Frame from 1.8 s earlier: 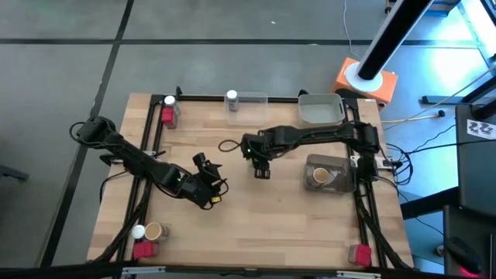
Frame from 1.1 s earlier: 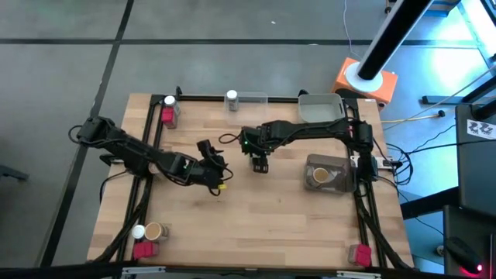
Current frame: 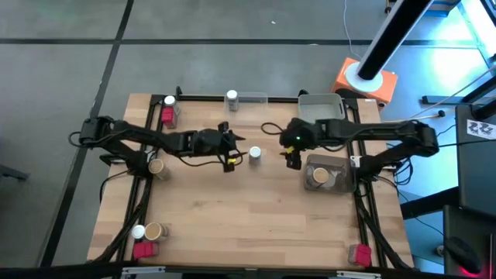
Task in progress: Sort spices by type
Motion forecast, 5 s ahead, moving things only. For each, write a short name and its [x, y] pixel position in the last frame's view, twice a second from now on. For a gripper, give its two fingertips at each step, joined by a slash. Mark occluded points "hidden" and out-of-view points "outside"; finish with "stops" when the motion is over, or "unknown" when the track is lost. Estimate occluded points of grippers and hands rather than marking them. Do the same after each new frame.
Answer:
white-capped spice bottle: [254, 156] [254, 156] [254, 156] [254, 156] [254, 153] [253, 148] [243, 120] [235, 106] [234, 107] stops
robot's left gripper: [246, 140]/[248, 152] [256, 140]/[257, 155] [258, 147]/[257, 161] [260, 147]/[258, 162] [259, 150]/[258, 159] [257, 140]/[257, 149] [246, 109]/[248, 119] [237, 97]/[240, 106] [235, 101]/[238, 109] stops
robot's right gripper: [280, 153]/[282, 140] [277, 145]/[280, 131] [273, 144]/[276, 130] [270, 144]/[272, 131] stops

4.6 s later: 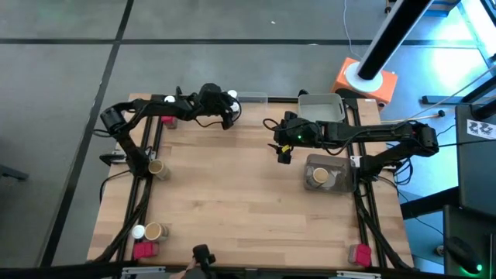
robot's left gripper: [235, 104]/[238, 113] [232, 99]/[236, 111] [228, 111]/[231, 124] [212, 126]/[217, 139] [187, 110]/[198, 119] [172, 105]/[184, 112] [169, 108]/[180, 115] [166, 113]/[177, 120] [168, 114]/[179, 121] [178, 119]/[187, 128] [190, 131]/[198, 140]

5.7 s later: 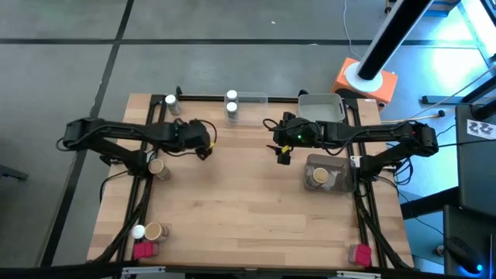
red-capped spice jar: hidden hidden [204, 139] hidden [210, 141] [212, 141] [213, 141] [214, 143] [215, 145] [224, 147] [234, 149]
robot's left gripper: [195, 131]/[205, 140] [196, 136]/[199, 149] [205, 135]/[202, 148] [206, 132]/[200, 144] [208, 129]/[204, 142] [208, 128]/[207, 140] [210, 133]/[210, 145] [211, 136]/[211, 144] [212, 140]/[214, 148] [223, 144]/[224, 152] [235, 147]/[236, 156]
robot's right gripper: [267, 145]/[269, 131] [267, 145]/[269, 131] [267, 145]/[269, 130] [266, 145]/[269, 131] [265, 144]/[268, 130] [265, 144]/[267, 130] [265, 144]/[267, 130] [265, 144]/[267, 130] [265, 144]/[267, 130] [264, 148]/[266, 133] [267, 157]/[269, 143]

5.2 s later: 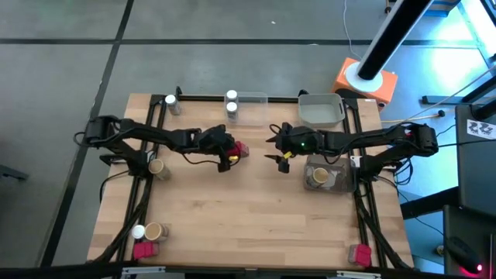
red-capped spice jar: [239, 150] [245, 153] [246, 157] [246, 159] [246, 160] [246, 161] [246, 159] [245, 157] [246, 157] [248, 156] [249, 150]
robot's left gripper: [238, 145]/[239, 154] [243, 149]/[243, 158] [244, 154]/[244, 163] [243, 155]/[243, 164] [244, 156]/[244, 165] [245, 157]/[245, 167] [243, 155]/[244, 165] [240, 153]/[241, 163] [243, 154]/[243, 164] stops
robot's right gripper: [265, 155]/[266, 142] [263, 156]/[264, 143] [254, 162]/[255, 149] [251, 167]/[252, 152] [248, 165]/[249, 149] [245, 163]/[245, 153] stops

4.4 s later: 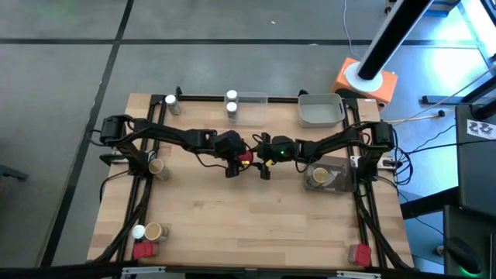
red-capped spice jar: [247, 157] [249, 152] [250, 146] [259, 135] [295, 104] [310, 96] [311, 104] [306, 106] stops
robot's left gripper: [245, 154]/[246, 164] [245, 153]/[246, 163] [241, 150]/[241, 164] [231, 145]/[232, 159] [232, 146]/[234, 159] [232, 145]/[234, 159] [233, 145]/[235, 159] [233, 145]/[235, 159] [233, 145]/[235, 159] [238, 135]/[240, 149] [226, 144]/[227, 159]
robot's right gripper: [246, 161]/[247, 151] [246, 160]/[247, 150] [245, 158]/[247, 148] [259, 141]/[263, 131] [295, 108]/[303, 100] [310, 100]/[320, 95] [309, 108]/[317, 105] [304, 111]/[313, 108] [301, 107]/[312, 102] [280, 130]/[288, 118] [273, 153]/[277, 139]

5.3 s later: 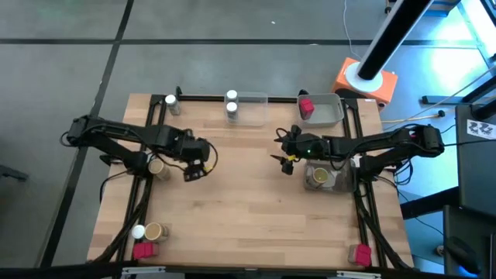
robot's left gripper: [197, 150]/[199, 165] [168, 154]/[172, 168] [163, 154]/[166, 169] [157, 159]/[161, 173] [158, 159]/[162, 173] [161, 160]/[164, 174] [165, 160]/[167, 175] [166, 161]/[168, 175] [164, 157]/[168, 175] stops

